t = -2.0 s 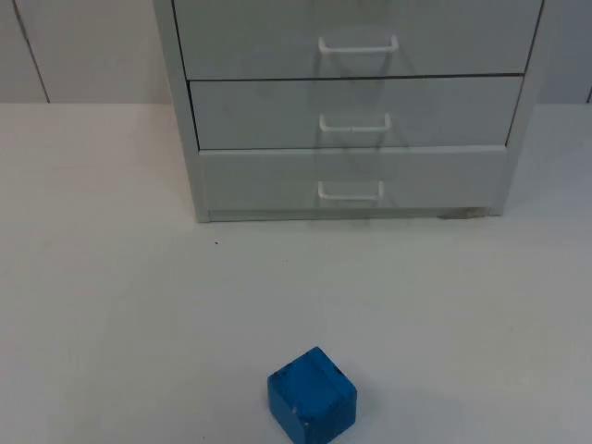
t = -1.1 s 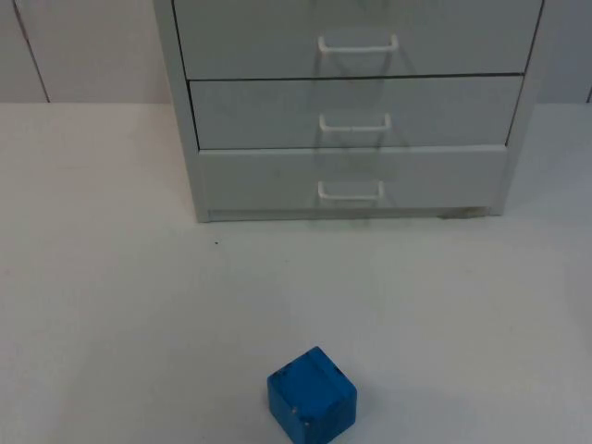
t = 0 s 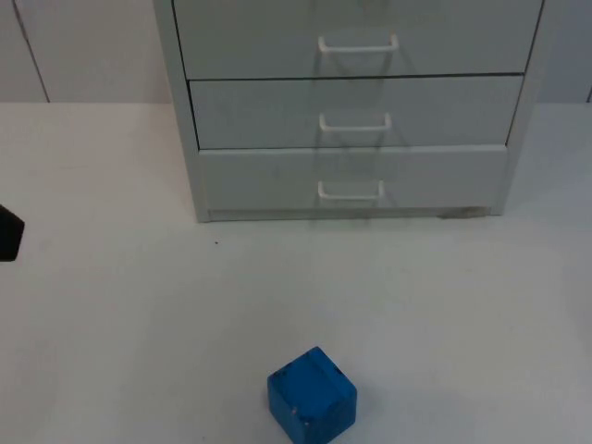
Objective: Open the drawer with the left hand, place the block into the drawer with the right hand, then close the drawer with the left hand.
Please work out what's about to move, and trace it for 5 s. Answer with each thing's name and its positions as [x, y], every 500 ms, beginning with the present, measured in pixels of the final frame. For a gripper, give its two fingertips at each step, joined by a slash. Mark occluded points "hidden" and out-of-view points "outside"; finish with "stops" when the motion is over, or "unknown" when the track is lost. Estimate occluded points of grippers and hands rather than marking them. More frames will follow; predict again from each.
gray drawer with white handle: [352, 179] [352, 179] [352, 179] [352, 179] [352, 179] [352, 179] [352, 179] [352, 183] [356, 206] [358, 228] [358, 228]
robot's left gripper: outside [37, 121]/[109, 168] [228, 183]/[245, 270] [325, 216]/[323, 279] [365, 212]/[361, 258] [341, 174]/[344, 216] [353, 193]/[356, 233] [356, 202]/[357, 206] [367, 295]/[367, 298] [364, 323]/[364, 327] [355, 296]/[353, 349]

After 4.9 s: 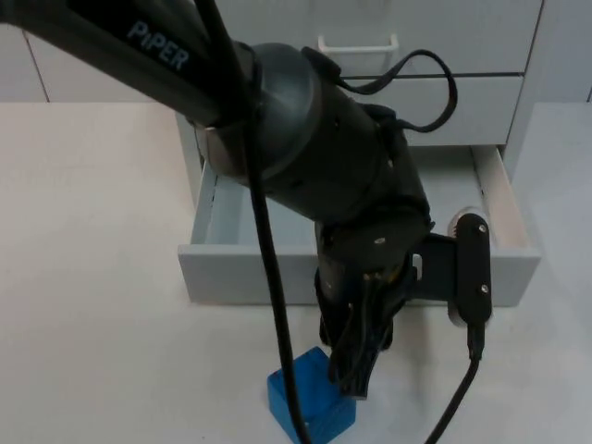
robot's left gripper: [358, 303]/[356, 344] [365, 241]/[368, 308] [338, 228]/[354, 294] [187, 162]/[232, 195] outside/[64, 241] outside outside outside outside stops
robot's right gripper: outside outside outside outside outside outside outside outside [473, 413]/[572, 343] [300, 388]/[394, 329] [278, 430]/[348, 380]

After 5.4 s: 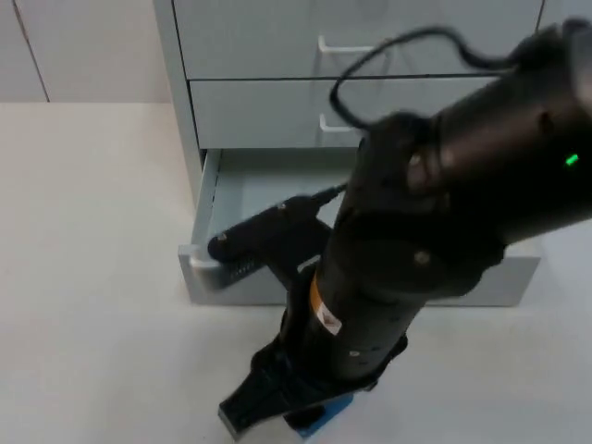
blue block: [311, 389] [325, 246] [433, 183] [444, 190] [445, 199] [430, 213] [414, 226] stops
robot's right gripper: [283, 406]/[329, 371] [313, 260]/[370, 223] [426, 199]/[486, 172] [478, 152]/[532, 146] [419, 203]/[465, 197] [397, 231]/[440, 225] [387, 172]/[449, 171] [442, 219]/[512, 201] [466, 228]/[534, 201] outside outside

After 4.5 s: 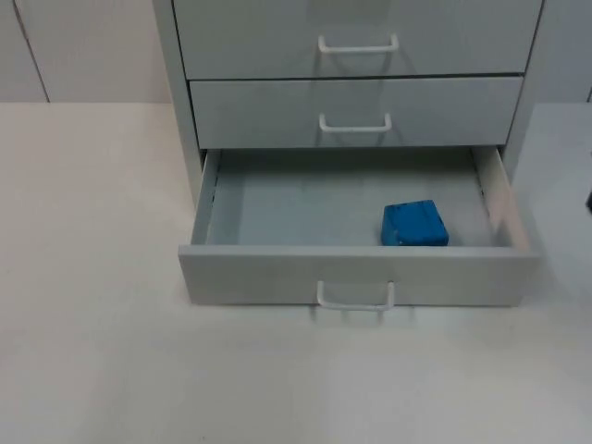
robot's left gripper: outside outside outside outside outside outside outside [100, 19]/[100, 20] [243, 175]/[244, 176] [323, 260]/[323, 261] [348, 302]/[348, 303]

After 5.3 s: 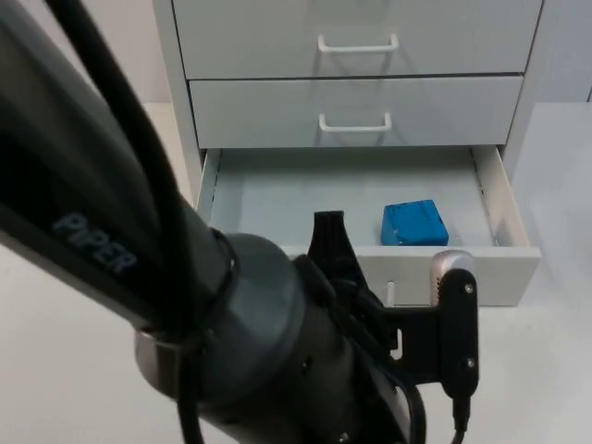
blue block: [414, 226] [411, 194] [409, 176] hidden hidden hidden hidden hidden hidden hidden hidden
gray drawer with white handle: [358, 228] [356, 209] [354, 191] [352, 180] stops
robot's left gripper: [339, 311]/[339, 311] [333, 274]/[333, 274] [309, 204]/[309, 204] [299, 193]/[299, 193] [318, 249]/[318, 249] [331, 323]/[331, 324] [279, 273]/[280, 273] [88, 239]/[88, 239] outside outside outside

